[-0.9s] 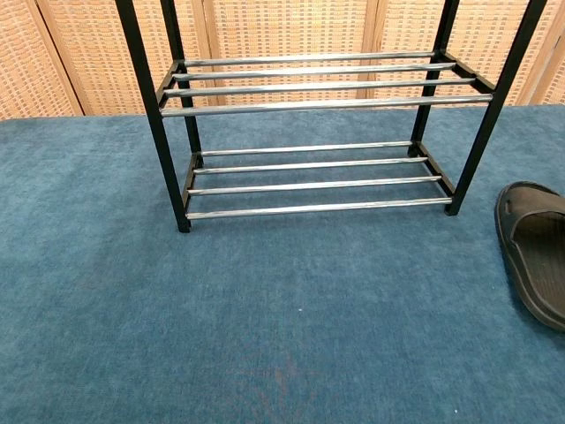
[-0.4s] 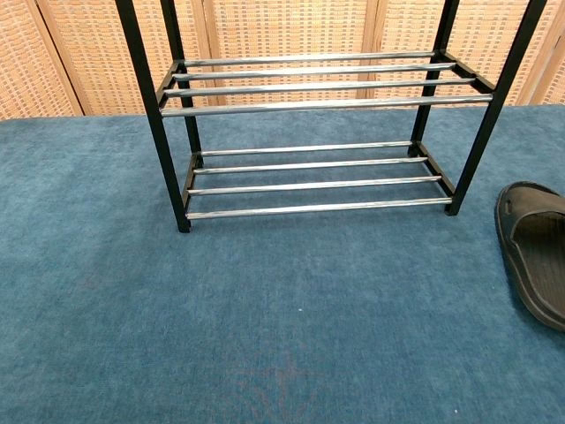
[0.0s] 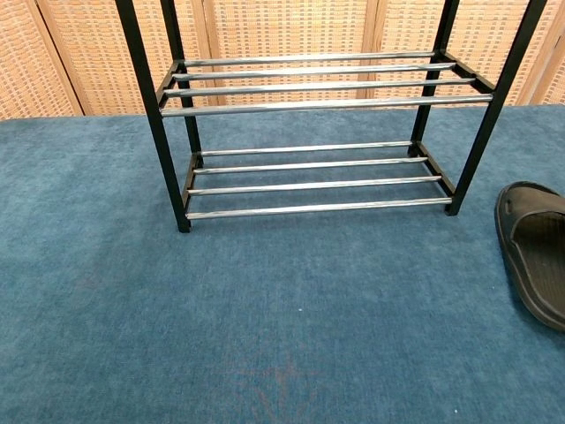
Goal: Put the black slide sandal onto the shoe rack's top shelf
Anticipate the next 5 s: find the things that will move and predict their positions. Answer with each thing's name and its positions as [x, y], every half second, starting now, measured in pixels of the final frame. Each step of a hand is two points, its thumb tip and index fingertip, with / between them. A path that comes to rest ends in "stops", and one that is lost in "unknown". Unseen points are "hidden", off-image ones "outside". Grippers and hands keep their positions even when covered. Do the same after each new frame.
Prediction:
black slide sandal: [550, 254] [550, 254] [550, 254] [550, 254] [548, 265] [559, 227] [557, 213] [504, 177] [454, 113] [420, 59] [403, 44]
five-fingered robot hand: outside [563, 287]/[492, 257] [563, 294]/[491, 263] [563, 298]/[485, 279] [563, 298]/[492, 295] [563, 280]/[525, 277] [563, 306]/[551, 312] [563, 248]/[466, 260] [521, 168]/[407, 175] [475, 105]/[372, 106] [447, 88]/[353, 87]

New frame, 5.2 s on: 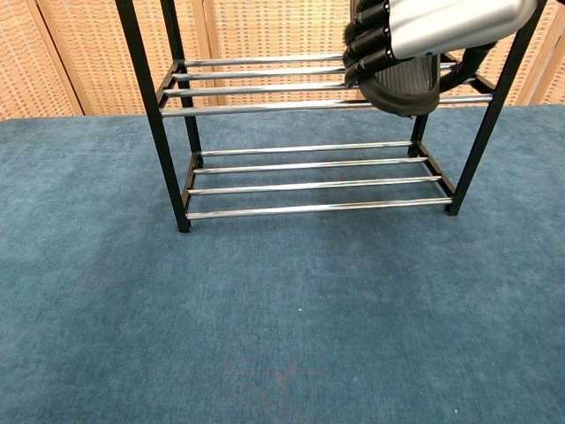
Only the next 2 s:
black slide sandal: [396, 42] [382, 62] stops
five-fingered robot hand: [437, 87]/[346, 85] [456, 83]/[332, 74] [505, 103]/[389, 76] [563, 110]/[513, 75] outside

